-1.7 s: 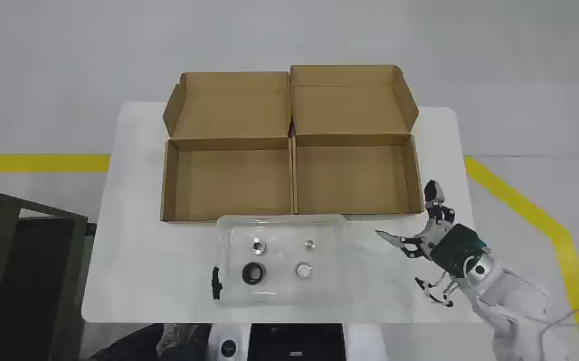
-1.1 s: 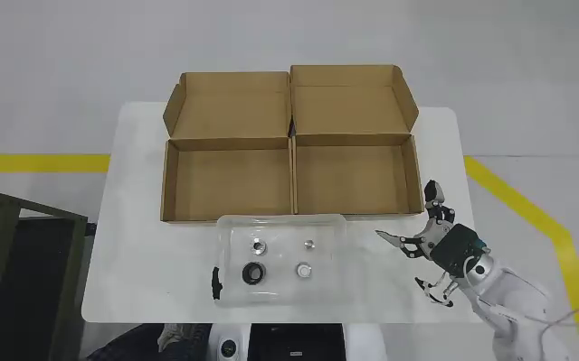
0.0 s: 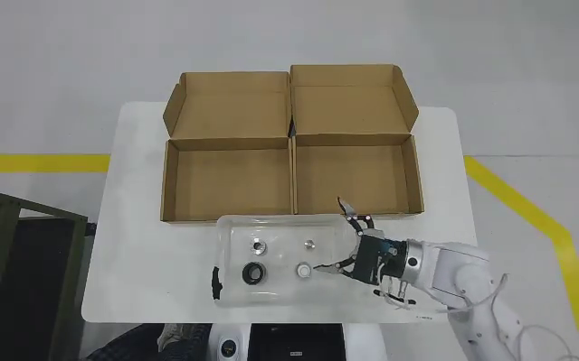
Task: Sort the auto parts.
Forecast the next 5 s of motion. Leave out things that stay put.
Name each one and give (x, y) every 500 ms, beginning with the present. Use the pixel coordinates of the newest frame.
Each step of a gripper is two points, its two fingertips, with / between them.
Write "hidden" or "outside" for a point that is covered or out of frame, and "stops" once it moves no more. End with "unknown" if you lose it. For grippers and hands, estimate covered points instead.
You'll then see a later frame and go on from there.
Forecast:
white plastic bottle: (304, 270) (304, 270) (304, 270) (304, 270) (303, 270) (302, 266) (299, 244) (305, 214) (323, 198) (326, 191) (329, 171)
robot's right gripper: (315, 271)/(334, 202) (302, 293)/(310, 224) (300, 297)/(304, 235) (300, 293)/(302, 246) (297, 284)/(297, 256) (293, 278)/(294, 258) (286, 257)/(289, 235) (301, 218)/(309, 197) (316, 208)/(326, 187) (317, 201)/(328, 181) (321, 177)/(331, 159)

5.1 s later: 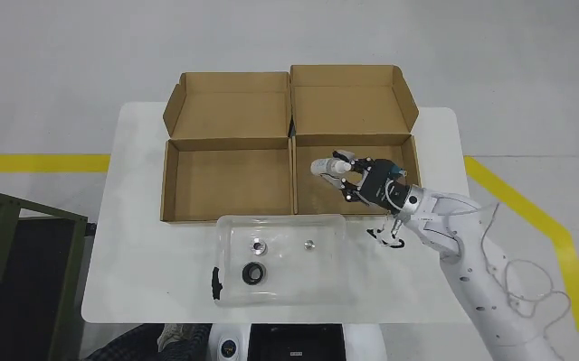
white plastic bottle: (329, 167) (323, 164) (318, 162) stops
robot's right gripper: (322, 173)/(331, 156) (313, 167)/(320, 152) (309, 165)/(317, 151) (306, 176)/(329, 130) (302, 209)/(323, 145) (297, 269)/(307, 199) (301, 292)/(304, 225) (306, 288)/(308, 229) (307, 275)/(309, 227) (307, 262)/(307, 228) (305, 249)/(305, 241)

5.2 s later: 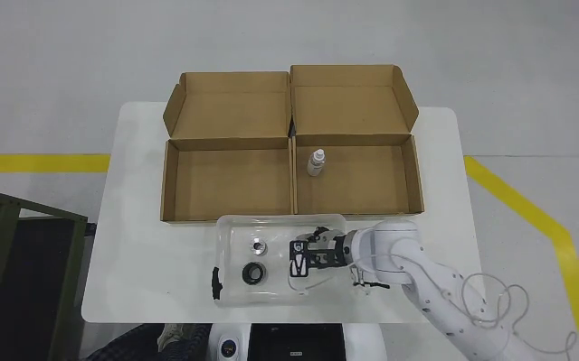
small beige part with metal top: hidden hidden hidden (314, 201) (319, 194) (328, 186) (333, 185) hidden hidden (333, 176) (333, 176)
robot's right gripper: (300, 250)/(300, 242) (283, 243)/(284, 233) (295, 218)/(298, 207) (313, 205)/(317, 195) (318, 199)/(322, 189) (327, 187)/(330, 178) (327, 185)/(329, 177) (330, 179)/(333, 172) (327, 183)/(332, 169) (329, 179)/(337, 155) (318, 193)/(327, 161)

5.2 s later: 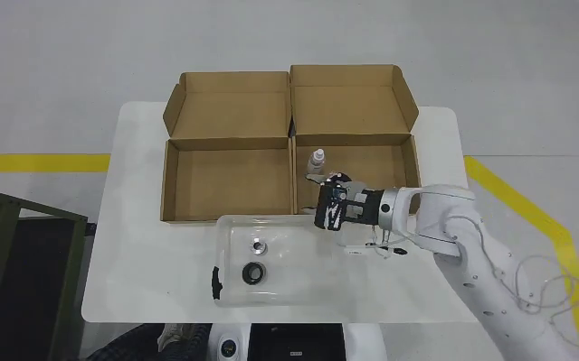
silver metal bushing: (259, 247) (259, 247) (259, 247) (259, 247) (259, 247) hidden hidden hidden (263, 227) (271, 216) (278, 204)
robot's right gripper: (303, 211)/(309, 176) (269, 244)/(270, 209) (263, 256)/(263, 224) (266, 257)/(266, 228) (264, 258)/(264, 229) (257, 258)/(257, 231) (252, 252)/(252, 236) (246, 252)/(246, 234) (257, 237)/(259, 217) (283, 220)/(289, 197) (288, 213)/(294, 191)

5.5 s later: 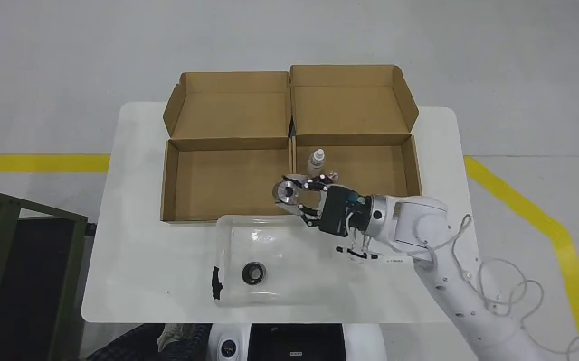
silver metal bushing: (285, 192) (272, 176) (261, 163) hidden hidden hidden (263, 165) stops
robot's right gripper: (276, 201)/(282, 181) (262, 180)/(267, 162) (257, 170)/(261, 154) (256, 166)/(260, 151) (257, 169)/(260, 155) (251, 174)/(257, 149) (240, 187)/(244, 157) (242, 234)/(244, 200) (248, 275)/(247, 241) (255, 284)/(254, 250) (263, 296)/(260, 249)

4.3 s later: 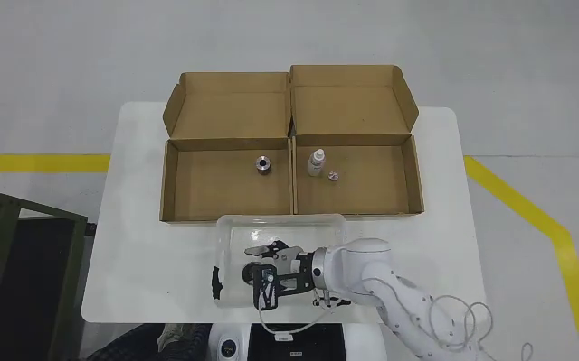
black ring: (253, 273) (253, 273) (253, 273) (253, 272) (250, 268) (253, 254) (270, 237) (282, 227) (285, 219) (281, 200) (272, 187)
robot's right gripper: (251, 282)/(250, 248) (260, 295)/(258, 253) (260, 292)/(257, 248) (251, 289)/(248, 253) (247, 282)/(245, 255) (246, 270)/(246, 239) (263, 252)/(267, 219) (274, 244)/(281, 210) (276, 237)/(283, 203) (272, 213)/(279, 183) (263, 201)/(268, 173)

